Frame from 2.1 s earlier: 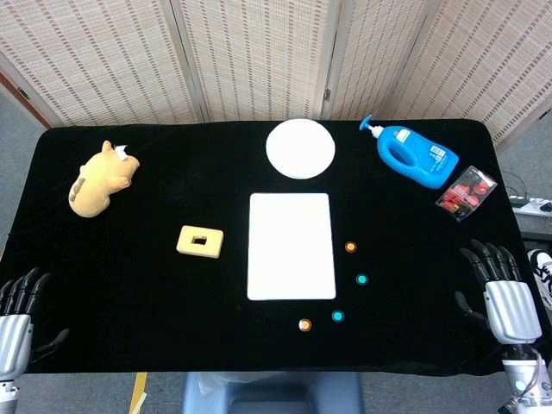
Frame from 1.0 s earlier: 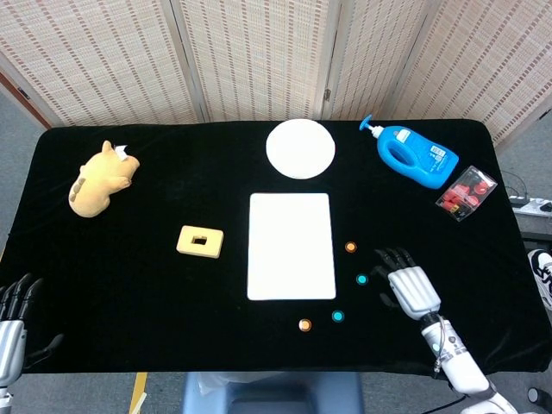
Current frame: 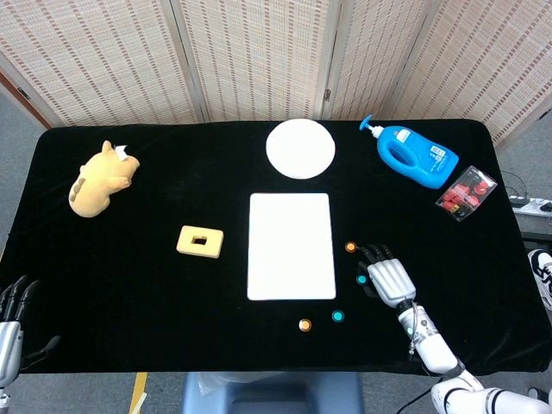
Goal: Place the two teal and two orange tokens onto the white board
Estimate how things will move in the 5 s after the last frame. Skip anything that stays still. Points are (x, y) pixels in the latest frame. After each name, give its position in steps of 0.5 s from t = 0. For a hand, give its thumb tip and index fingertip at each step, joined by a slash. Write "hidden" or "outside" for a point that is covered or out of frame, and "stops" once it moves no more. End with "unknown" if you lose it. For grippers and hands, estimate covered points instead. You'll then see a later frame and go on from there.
teal token: (361, 279) (361, 279) (342, 278) (306, 278) (286, 283) stops
teal token: (337, 317) (337, 317) (337, 317) (337, 317) hidden (337, 317) (337, 317) (337, 317) (337, 317) (336, 315) (329, 305)
right robot hand: (364, 285)/(358, 272) (363, 285)/(358, 272) (344, 284)/(338, 271) (311, 284)/(299, 265) (294, 285)/(275, 256) (335, 267)/(325, 248) (343, 311)/(331, 297) (342, 322)/(332, 310) (341, 322)/(332, 310) (340, 320)/(330, 308) (333, 311)/(323, 298)

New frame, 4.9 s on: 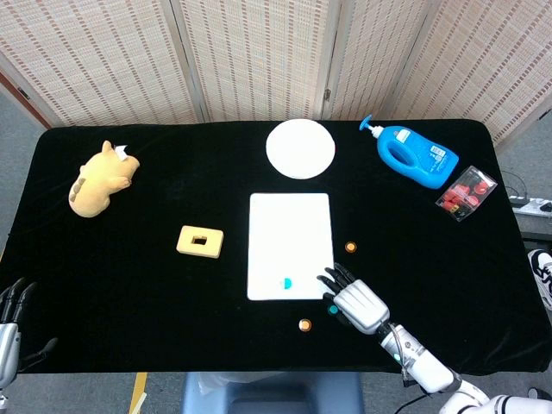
teal token: (333, 310) (313, 287) (305, 283) (302, 284) hidden (302, 284) stops
orange token: (304, 325) (304, 325) (304, 325) (304, 325) (304, 325) (304, 325) (305, 326) (307, 328) (303, 308) (289, 273) (280, 255)
right robot hand: (337, 316)/(327, 303) (316, 294)/(307, 281) (309, 290)/(299, 278) (308, 289)/(292, 269) (310, 310)/(293, 296) (309, 329)/(295, 317) (310, 330)/(298, 319) (311, 331)/(299, 321) (308, 312)/(295, 301) (294, 278)/(284, 267) (286, 260)/(273, 242)

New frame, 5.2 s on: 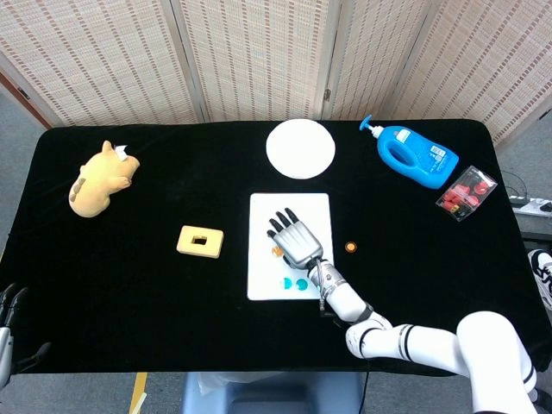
orange token: (350, 247) (350, 247) (350, 247) (350, 247) (350, 247) (343, 248) (320, 249) (300, 252) stops
left robot hand: (49, 343)/(27, 288) (53, 342)/(32, 285) (58, 339)/(39, 283) (58, 340)/(39, 284) (57, 341)/(37, 285) (55, 341)/(35, 285) (52, 342)/(32, 286) (49, 344)/(27, 288) (48, 344)/(26, 288) (48, 343)/(25, 288) (51, 339)/(29, 284)
right robot hand: (285, 257)/(268, 235) (320, 249)/(307, 224) (356, 253)/(348, 234) (356, 254)/(349, 239) (353, 253)/(346, 239) (347, 254)/(340, 240) (324, 256)/(316, 243) (304, 258)/(296, 245) (300, 258)/(291, 245) (300, 254)/(288, 234) (344, 249)/(330, 214)

